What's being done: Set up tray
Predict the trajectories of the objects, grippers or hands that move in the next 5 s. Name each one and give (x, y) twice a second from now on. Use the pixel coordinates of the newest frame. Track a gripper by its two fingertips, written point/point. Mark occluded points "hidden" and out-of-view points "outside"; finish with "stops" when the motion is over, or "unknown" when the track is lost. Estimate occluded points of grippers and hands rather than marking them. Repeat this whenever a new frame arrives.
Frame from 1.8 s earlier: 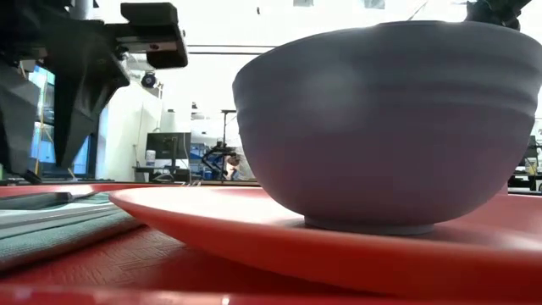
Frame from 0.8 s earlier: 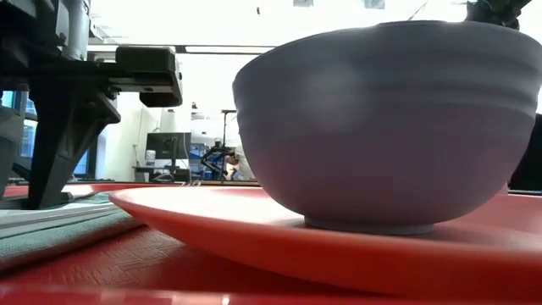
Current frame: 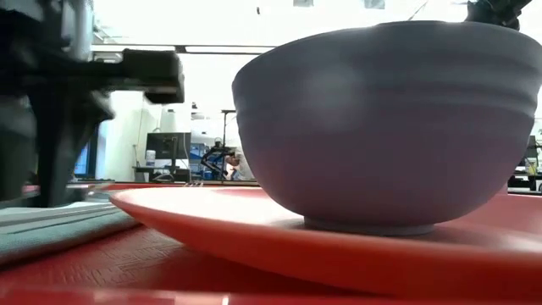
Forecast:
black-handled knife: (58, 196) (58, 185) (49, 175) (49, 171) (64, 173) (65, 188) (68, 198) stops
robot's left gripper: (40, 208)/(12, 210) (32, 194)/(4, 195) outside outside (23, 178)/outside (11, 195)/outside (38, 196)/outside (55, 194)/outside (93, 136)/(46, 138) (212, 73)/(193, 80) (165, 37)/(171, 37)

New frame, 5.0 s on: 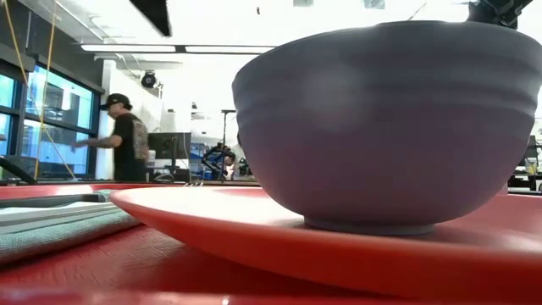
teal-handled spoon: hidden hidden hidden hidden hidden hidden hidden hidden hidden (103, 144) (147, 56)
robot's left gripper: (165, 37)/(171, 37) (93, 72)/(106, 71) (76, 129)/(90, 124) (48, 143)/(72, 136) (27, 169)/(46, 173) (13, 192)/(37, 196) (2, 204)/(28, 207) (12, 205)/(19, 206) (43, 192)/(48, 192) (83, 148)/(89, 145) (138, 62)/(140, 51)

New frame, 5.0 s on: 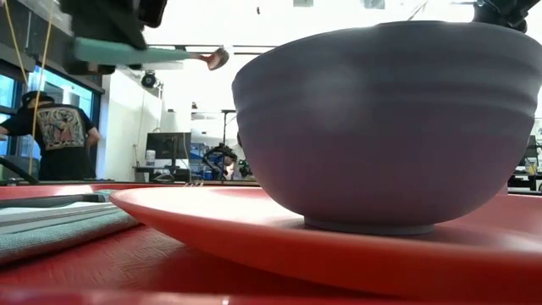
teal-handled spoon: (147, 56) hidden hidden hidden hidden hidden (71, 98) (63, 133) (69, 174) (77, 191) (81, 191)
white-handled fork: (75, 212) (75, 212) (75, 212) (75, 212) (75, 212) (75, 212) (75, 212) (75, 212) (75, 212) (83, 214) (88, 214)
robot's left gripper: (138, 62)/(140, 51) outside (76, 19)/(81, 2) (143, 2)/outside (83, 17)/(92, 14) (25, 52)/(36, 52) outside outside outside outside outside/(29, 196)
robot's right gripper: (447, 68)/(447, 68) (447, 69)/(447, 69) (447, 68)/(447, 68) (450, 67)/(450, 67) (454, 64)/(454, 64) (465, 54)/(465, 54) (470, 51)/(470, 51) stops

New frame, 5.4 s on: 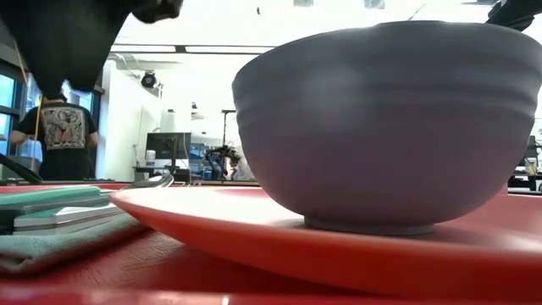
teal-handled spoon: (81, 191) (81, 191) (81, 191) (81, 191) (81, 191) (81, 191) (81, 191) (81, 191) (80, 191) (68, 196) (67, 196)
robot's left gripper: (47, 98)/(80, 95) (161, 88)/(162, 87) (226, 101)/(226, 101) (221, 128)/(221, 128) (201, 155)/(201, 155) (188, 159)/(188, 159) (188, 159)/(188, 159) (204, 190)/(204, 190) (180, 183)/(180, 183) (152, 180)/(152, 180) (145, 179)/(145, 179)

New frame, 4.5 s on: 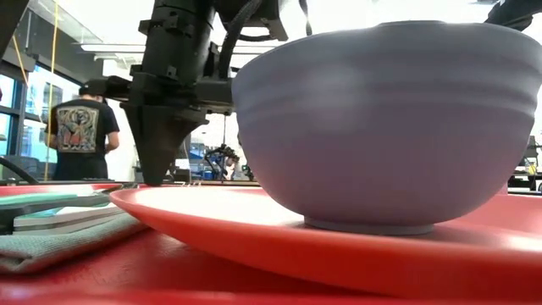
robot's left gripper: (152, 180)/(152, 180) (145, 179)/(145, 179) (134, 175)/(134, 175) (144, 187)/(144, 187) (165, 175)/(166, 175) (228, 112)/(228, 112) (189, 23)/(189, 23) outside (106, 23)/(106, 23) (94, 13)/(94, 13) (75, 25)/(75, 25)
robot's right gripper: (472, 49)/(472, 49) (472, 49)/(472, 49) (472, 49)/(472, 49) (472, 50)/(472, 50) (471, 50)/(471, 50) (469, 52)/(469, 52) (493, 11)/(493, 11) outside outside outside outside

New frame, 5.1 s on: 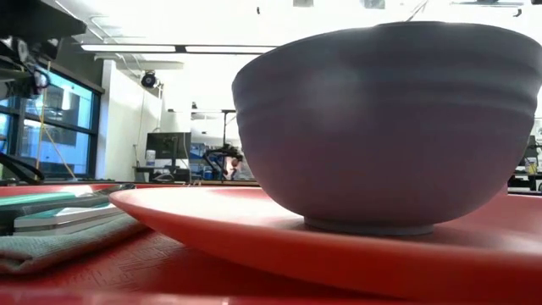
robot's left gripper: (82, 26)/(82, 26) (121, 34)/(121, 34) (143, 46)/(143, 46) (146, 49)/(145, 49) (149, 69)/(149, 69) (152, 89)/(150, 89) (138, 125)/(136, 126) (132, 122)/(130, 123) (137, 123)/(131, 126) stops
robot's right gripper: outside outside outside (432, 15)/(432, 15) (434, 20)/(434, 20) (414, 74)/(414, 74) (411, 96)/(411, 96) stops

